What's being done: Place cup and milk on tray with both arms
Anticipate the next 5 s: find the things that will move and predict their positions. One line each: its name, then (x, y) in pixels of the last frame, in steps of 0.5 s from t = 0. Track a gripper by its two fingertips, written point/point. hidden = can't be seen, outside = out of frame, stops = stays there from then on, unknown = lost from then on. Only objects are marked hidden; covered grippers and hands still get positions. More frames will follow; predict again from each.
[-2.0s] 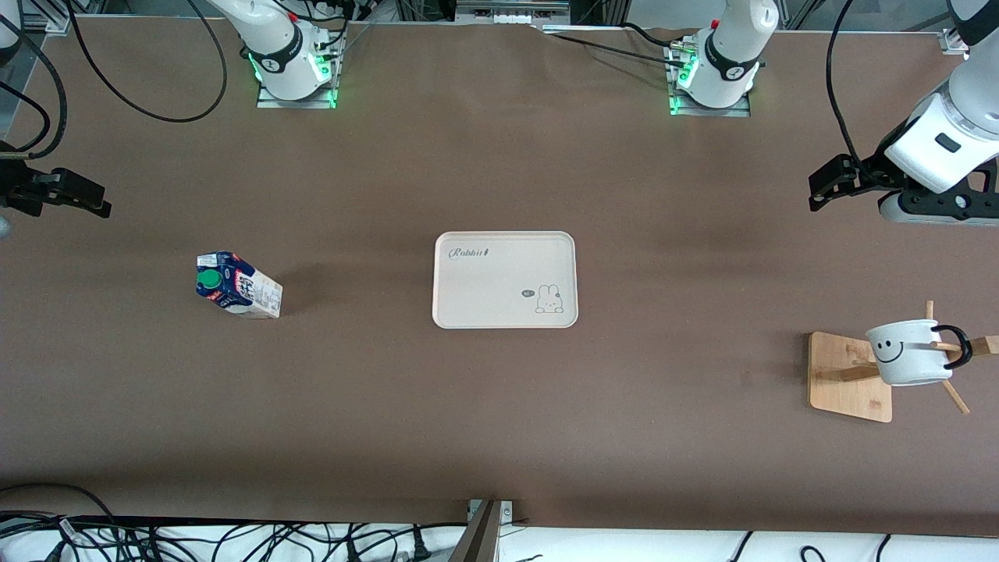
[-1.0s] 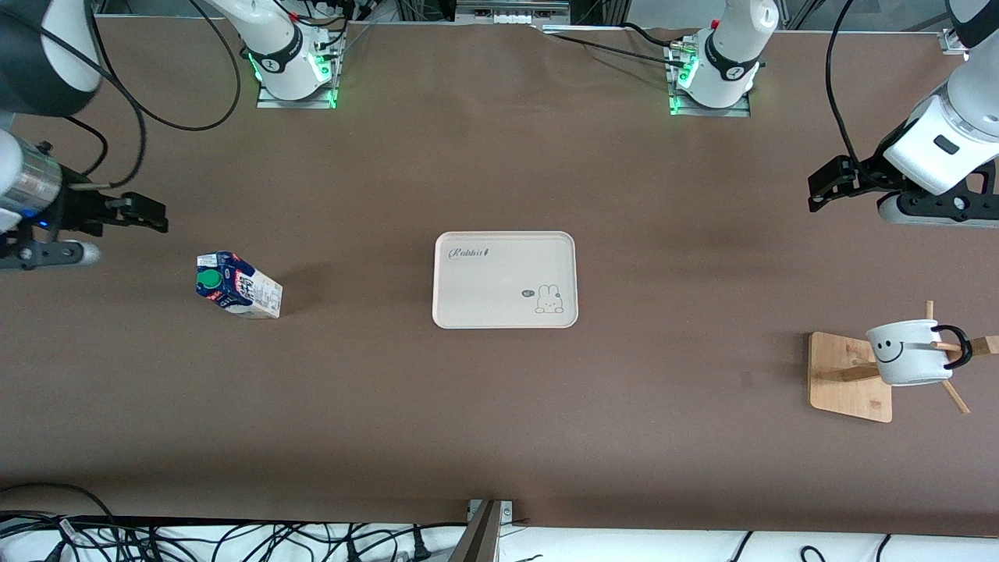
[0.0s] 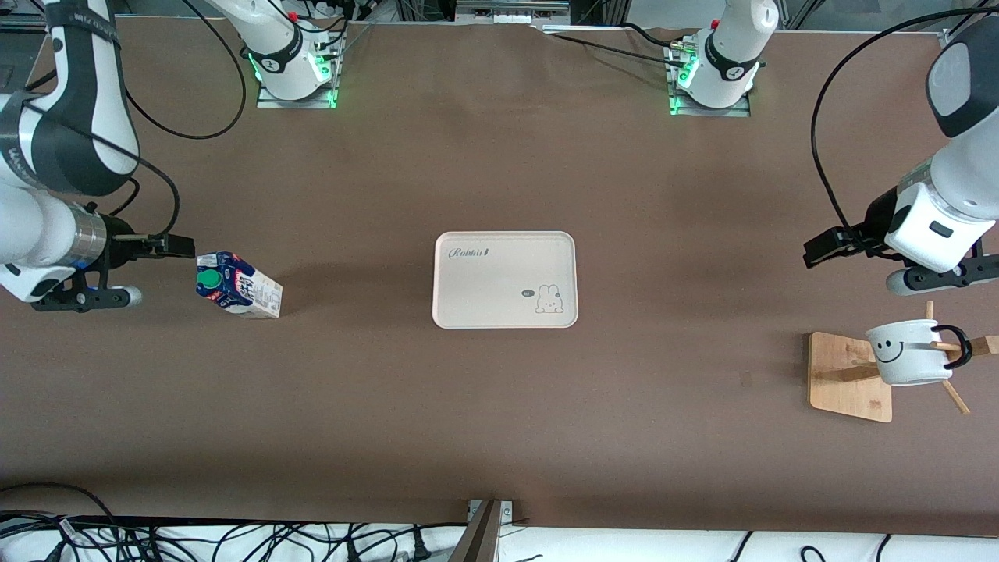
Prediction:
blue and white milk carton: (240, 286) (240, 286) (240, 286) (240, 286) (240, 286) (241, 286) (242, 285) (255, 279) (300, 267) (344, 256) (384, 253)
white smiley mug: (916, 351) (916, 351) (916, 351) (916, 351) (916, 351) (919, 355) (916, 357) (885, 345) (840, 302) (795, 259) (736, 235)
robot's left gripper: (808, 262)/(863, 252) (823, 281)/(870, 267) (843, 289)/(884, 273) (867, 317)/(904, 301) (873, 329)/(896, 318) (878, 332)/(883, 330) (878, 337)/(880, 336) (848, 325)/(850, 324) (833, 272)/(836, 271) (774, 215)/(777, 215) (747, 193)/(750, 193)
robot's right gripper: (137, 254)/(190, 252) (153, 262)/(200, 262) (171, 273)/(218, 272) (178, 280)/(224, 279) (186, 279)/(231, 278) (197, 277)/(240, 275) (213, 274)/(236, 273) (206, 262)/(228, 261) (218, 220)/(241, 217) (315, 223)/(336, 222) (380, 220)/(400, 221)

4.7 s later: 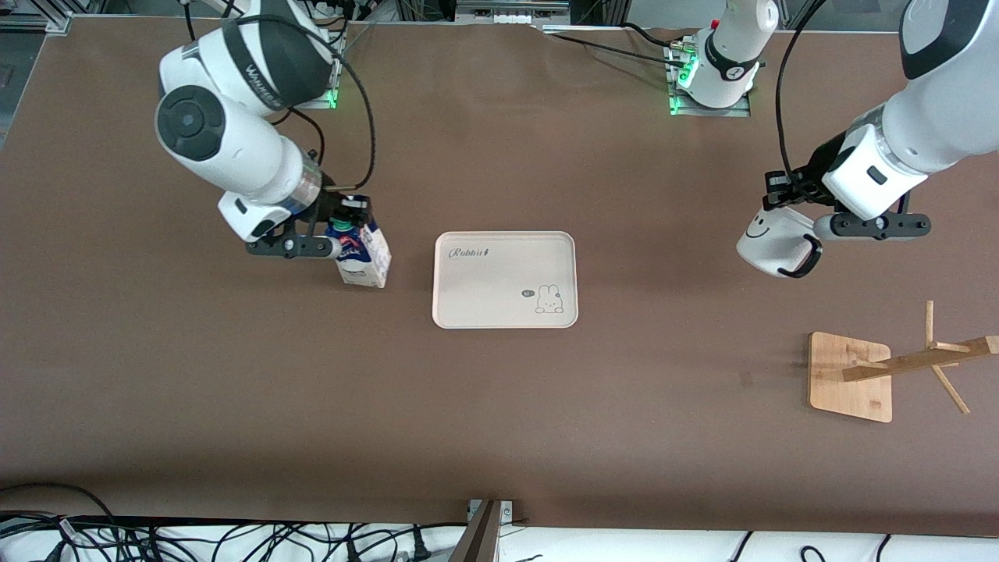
blue and white milk carton: (361, 251) (398, 254) (430, 256) (446, 258) (461, 260) stops
white smiley mug: (779, 244) (712, 231) (650, 223) (608, 240) (567, 257) (552, 257) stops
robot's left gripper: (766, 205)/(769, 205) (724, 181)/(727, 181) (637, 204)/(640, 203) (570, 247)/(572, 246) (544, 261)/(546, 260) (528, 254)/(531, 252) (520, 268)/(545, 250) (564, 280)/(605, 259) (666, 289)/(720, 283) (788, 245)/(852, 238) (817, 195)/(881, 195)
robot's right gripper: (339, 222)/(360, 223) (398, 223)/(418, 223) (418, 227)/(437, 223) (451, 223)/(469, 218) (451, 246)/(468, 242) (434, 255)/(472, 247) (414, 233)/(463, 224) (307, 213)/(366, 213) (136, 231)/(202, 237) (58, 245)/(123, 255) (18, 251)/(80, 257)

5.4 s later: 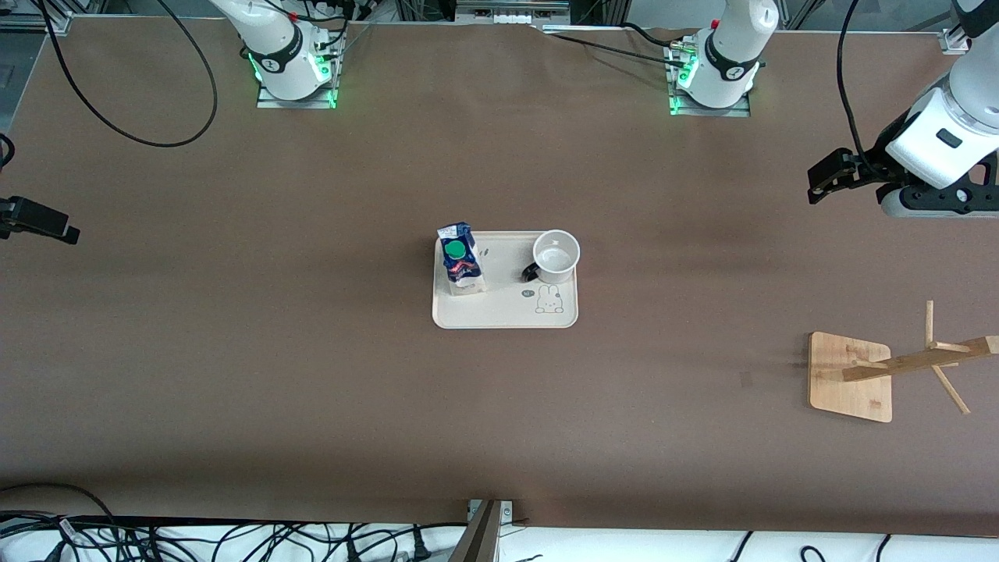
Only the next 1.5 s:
robot's right gripper: (12, 233)/(74, 238) (47, 225)/(108, 232) (57, 226)/(119, 233) (39, 220)/(101, 226)

